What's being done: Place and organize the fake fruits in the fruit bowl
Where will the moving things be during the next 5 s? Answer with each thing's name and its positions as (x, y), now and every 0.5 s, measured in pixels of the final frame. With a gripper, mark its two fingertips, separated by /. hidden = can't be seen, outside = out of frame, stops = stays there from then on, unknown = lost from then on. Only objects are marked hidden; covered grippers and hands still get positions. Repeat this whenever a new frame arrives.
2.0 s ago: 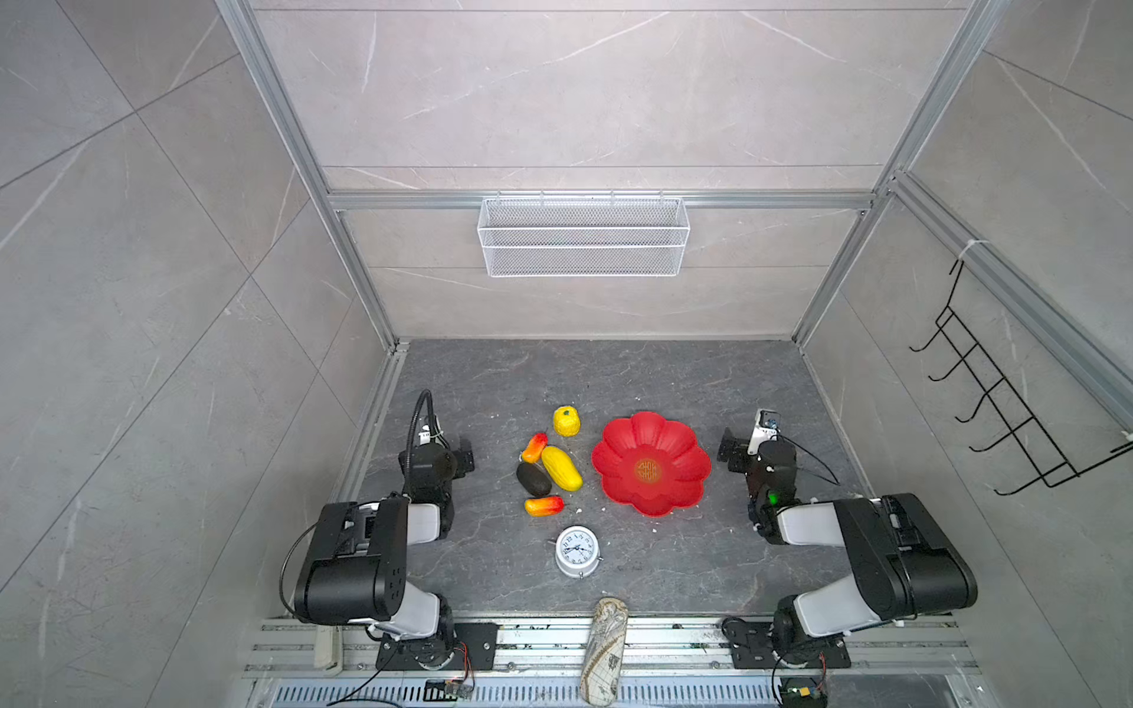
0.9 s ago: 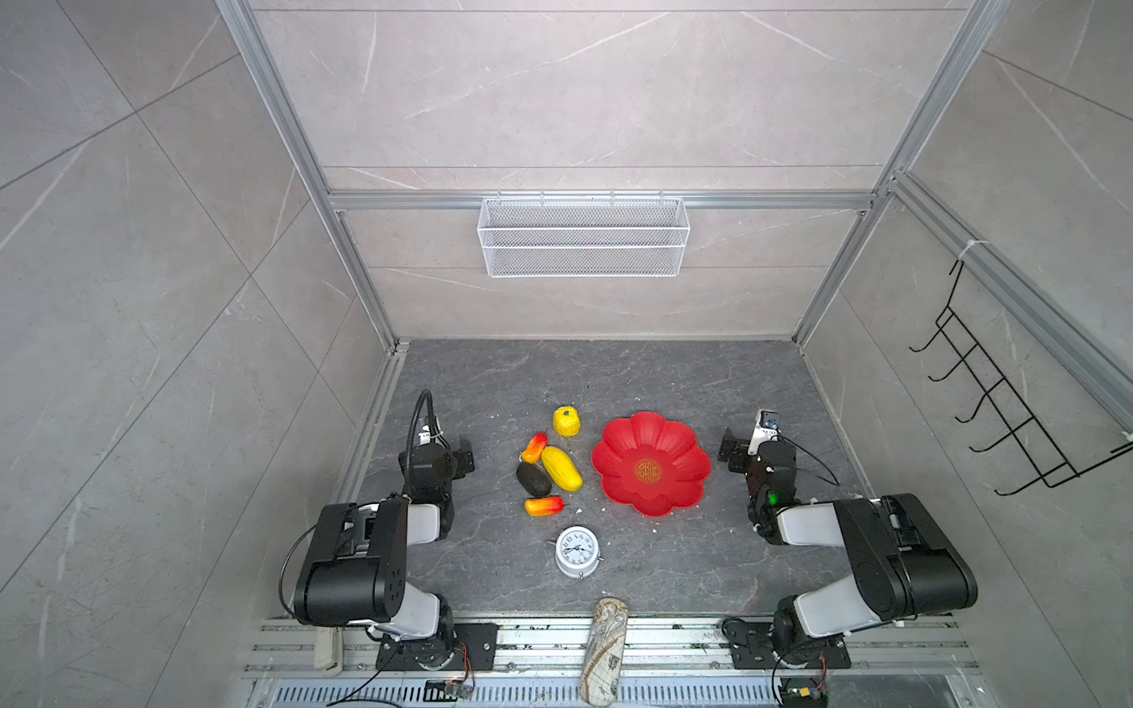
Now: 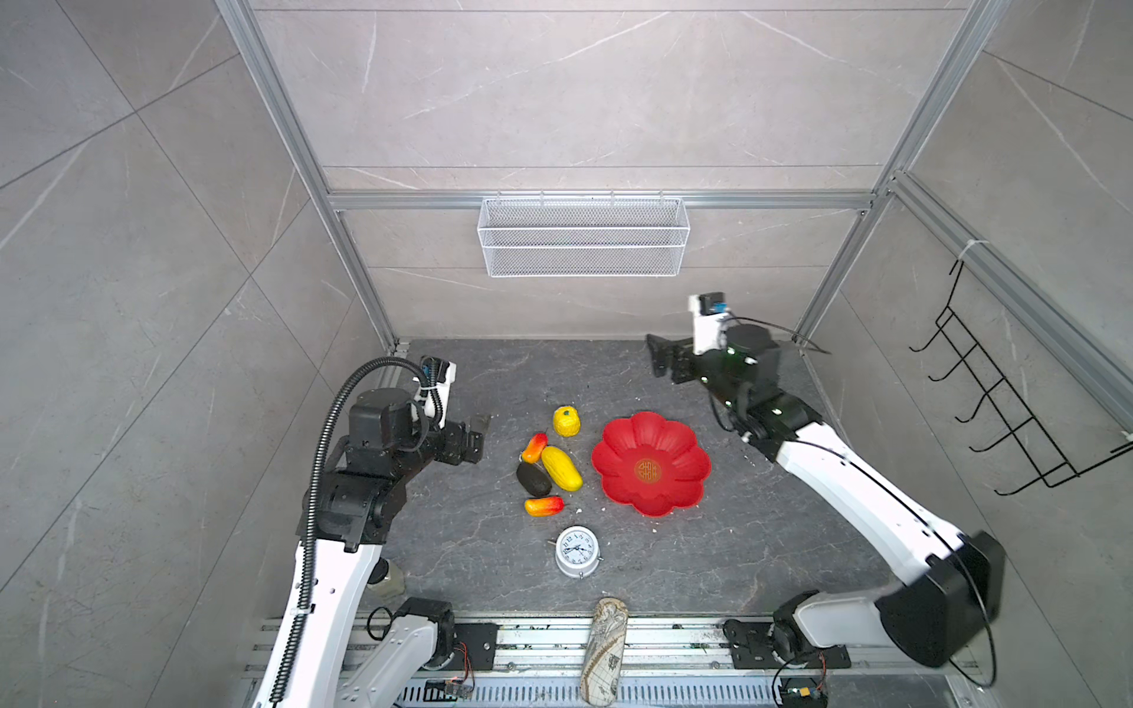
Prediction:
left gripper: (436, 416)/(490, 416) (444, 434)/(495, 436) (446, 439)/(496, 441) stops
right gripper: (648, 336)/(705, 340) (553, 392)/(600, 382) (543, 426)/(582, 415) (569, 424)/(596, 414) (614, 405)/(641, 396) (659, 458)/(683, 453) (644, 458)/(671, 453) (641, 458)/(667, 453) (639, 458)/(667, 453) (632, 460)/(676, 450) (577, 466)/(614, 442)

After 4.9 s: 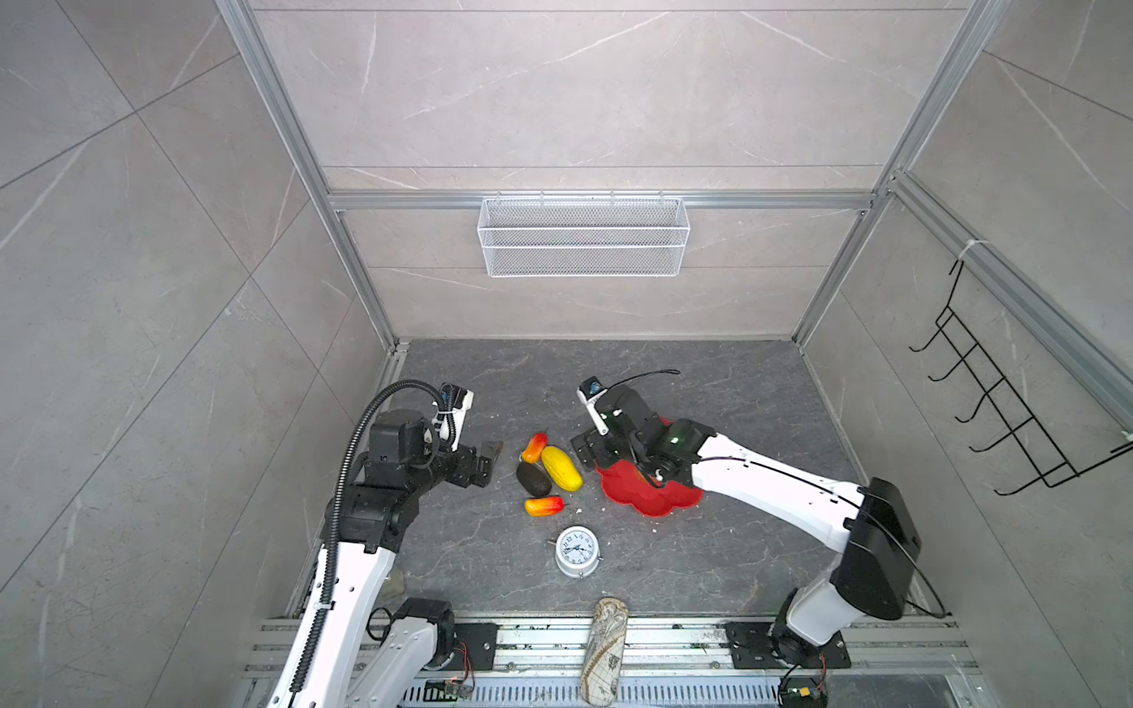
long yellow mango: (561, 467) (561, 467) (564, 463) (593, 440) (621, 463) (634, 472) hidden hidden hidden (635, 471) (635, 471)
dark avocado: (533, 478) (530, 478) (528, 478) (528, 478) (528, 478) (528, 478) (528, 478) (528, 478) (526, 478) (538, 453) hidden
right gripper: (582, 464)/(621, 439) (553, 475)/(586, 454) (552, 471)/(578, 455) (584, 449)/(607, 433) (612, 471)/(635, 456) (620, 482)/(651, 461) (573, 489)/(608, 462) (519, 494)/(552, 467) (517, 487)/(538, 469) (529, 462)/(551, 444) (657, 454)/(682, 448)

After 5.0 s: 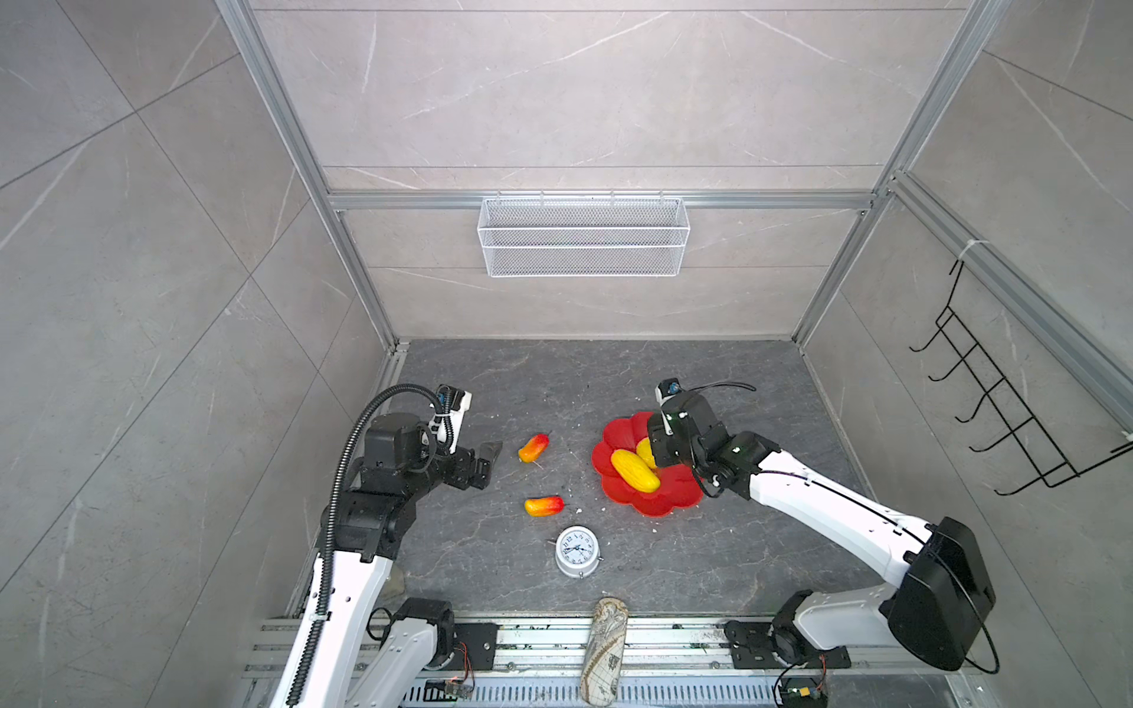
red-orange fruit: (544, 506) (544, 506) (544, 506) (544, 506) (544, 506) (544, 506) (544, 506) (583, 472) (620, 441) hidden (644, 494)
right gripper: (657, 453)/(682, 448) (661, 463)/(686, 458) (670, 464)/(694, 460) (669, 464)/(696, 460) (662, 448)/(705, 446) (566, 502)/(597, 474) (538, 518)/(556, 493) (577, 485)/(594, 462) (618, 458)/(633, 437) (643, 493)/(657, 475) (635, 504)/(660, 478)

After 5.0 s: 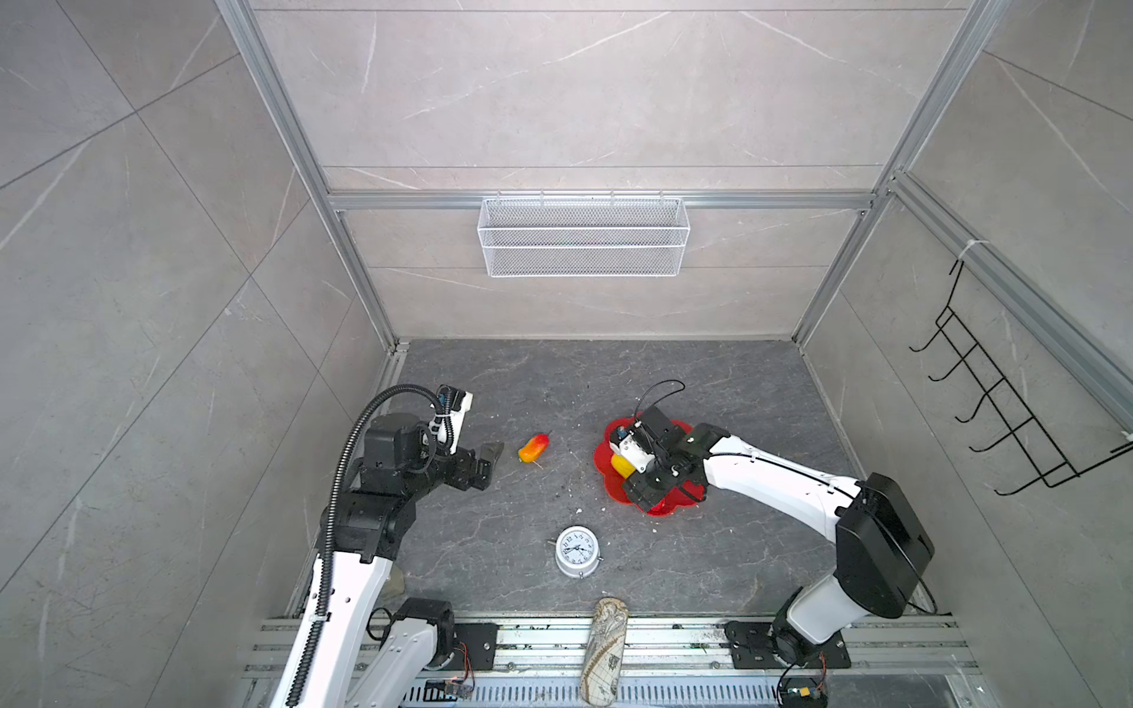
right gripper: (634, 504)/(660, 478) (558, 467)/(584, 435) (524, 462)/(550, 432) (523, 463)/(546, 436) (525, 461)/(541, 438) (532, 457)/(553, 430) (519, 445)/(546, 417) (516, 448)/(537, 427) (523, 448)/(538, 432) (627, 455)/(645, 447) (688, 463)/(712, 460)

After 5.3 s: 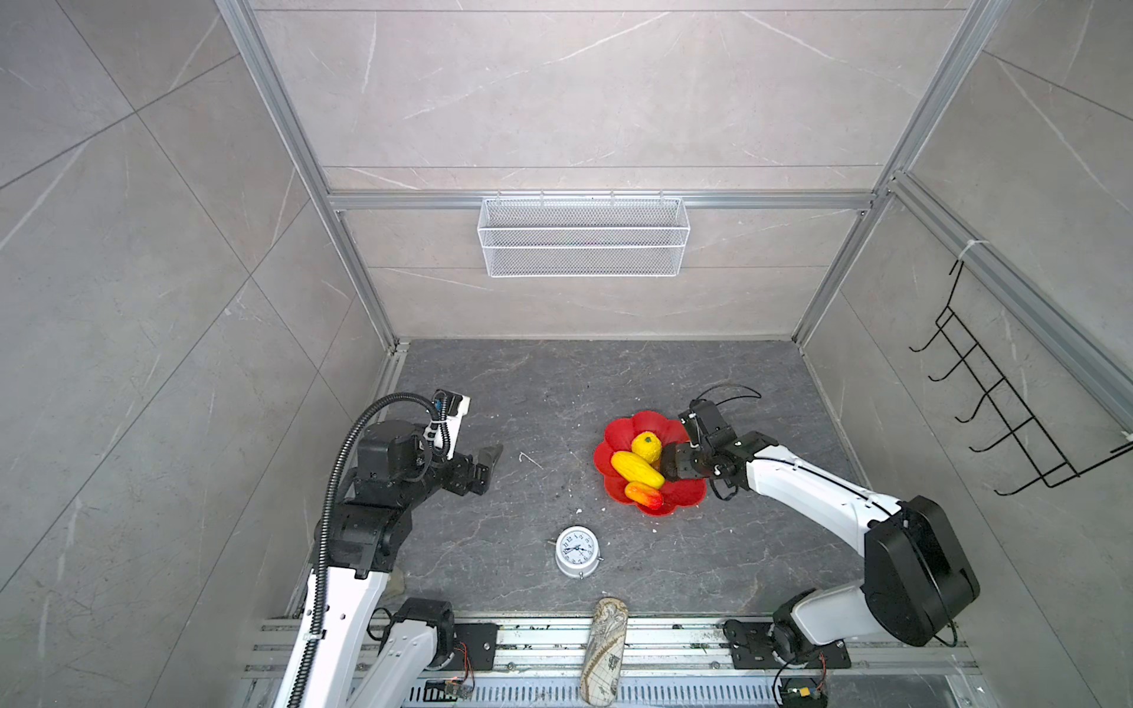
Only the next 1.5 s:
left gripper: (451, 442)/(501, 446) (448, 432)/(499, 434) (429, 455)/(478, 454) (419, 447)/(466, 447)
right gripper: (682, 467)/(710, 464) (690, 444)/(738, 444) (723, 443)/(771, 448) (732, 433)/(780, 440)

